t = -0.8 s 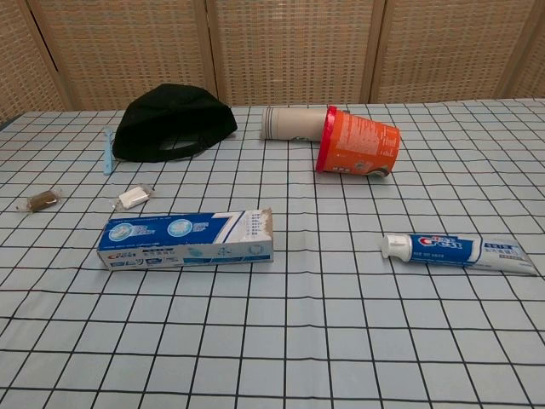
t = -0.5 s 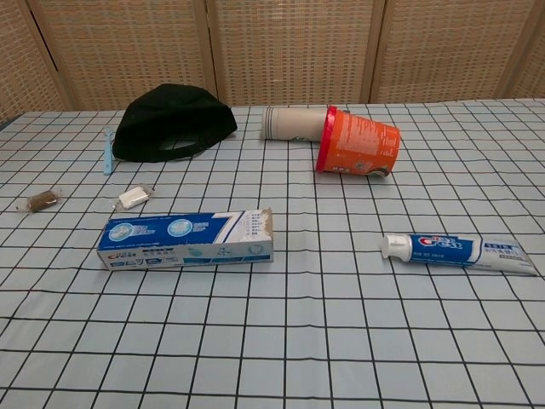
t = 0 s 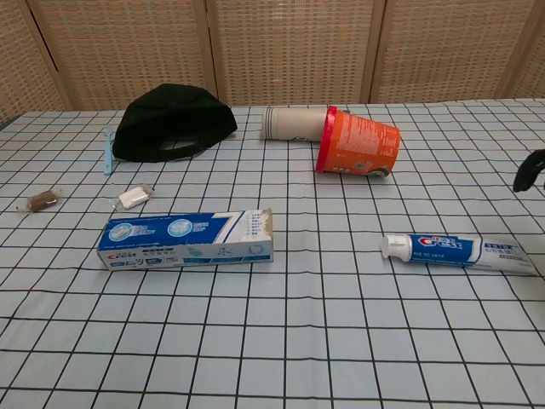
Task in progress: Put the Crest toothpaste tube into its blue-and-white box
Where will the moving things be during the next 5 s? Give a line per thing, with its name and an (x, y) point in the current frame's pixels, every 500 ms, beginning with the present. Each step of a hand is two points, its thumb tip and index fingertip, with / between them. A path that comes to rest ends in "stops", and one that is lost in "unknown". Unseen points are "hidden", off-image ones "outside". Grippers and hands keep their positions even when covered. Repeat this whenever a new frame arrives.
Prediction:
Crest toothpaste tube: (460, 252) (460, 252) (460, 252) (459, 251) (467, 242) (484, 229) (495, 220) (500, 212) (509, 163) (518, 64) (473, 4)
blue-and-white toothpaste box: (186, 240) (186, 240) (186, 240) (186, 240) (186, 240) (186, 240) (186, 240) (189, 237) (206, 185) (219, 131) (240, 114)
left robot hand: outside outside outside outside outside (83, 245)/(129, 166) (112, 253)/(147, 188) (155, 260)/(172, 214) (174, 220)/(181, 168) (186, 183)/(197, 114) (208, 173)/(217, 102)
right robot hand: (543, 243)/(517, 189) (503, 266)/(478, 218) (480, 276)/(460, 233) (472, 271)/(462, 236) (481, 258)/(476, 226) (506, 242)/(502, 210) (522, 232)/(519, 199) (531, 224)/(527, 190) outside outside outside

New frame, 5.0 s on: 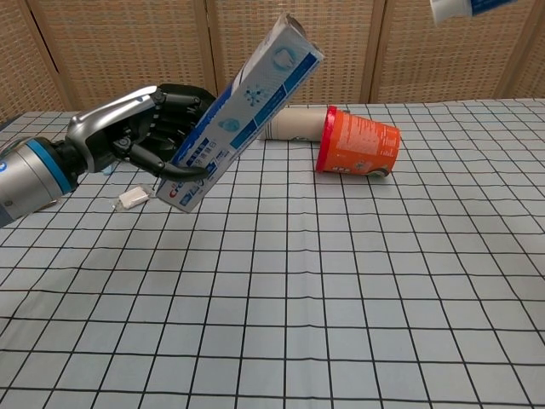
Crest toothpaste tube: (473, 4) (434, 4) (424, 14) (415, 24) (404, 46) (390, 68) hidden hidden hidden hidden hidden
blue-and-white toothpaste box: (240, 114) (269, 118) (281, 119) (295, 119) (323, 116) (350, 101) (336, 69) (281, 68) (202, 160) (183, 219) (188, 241)
left robot hand: (208, 173)/(217, 102) (233, 176)/(238, 113) (242, 177)/(247, 114) (252, 179)/(257, 114) (275, 178)/(277, 112) (297, 165)/(291, 101) (284, 132)/(272, 70) (236, 124)/(229, 61) (158, 191)/(171, 133) (146, 241)/(161, 194) (149, 253)/(181, 165)
right robot hand: outside outside outside (473, 13)/(468, 0) (451, 23)/(448, 0) (442, 17)/(437, 0) outside outside outside outside outside

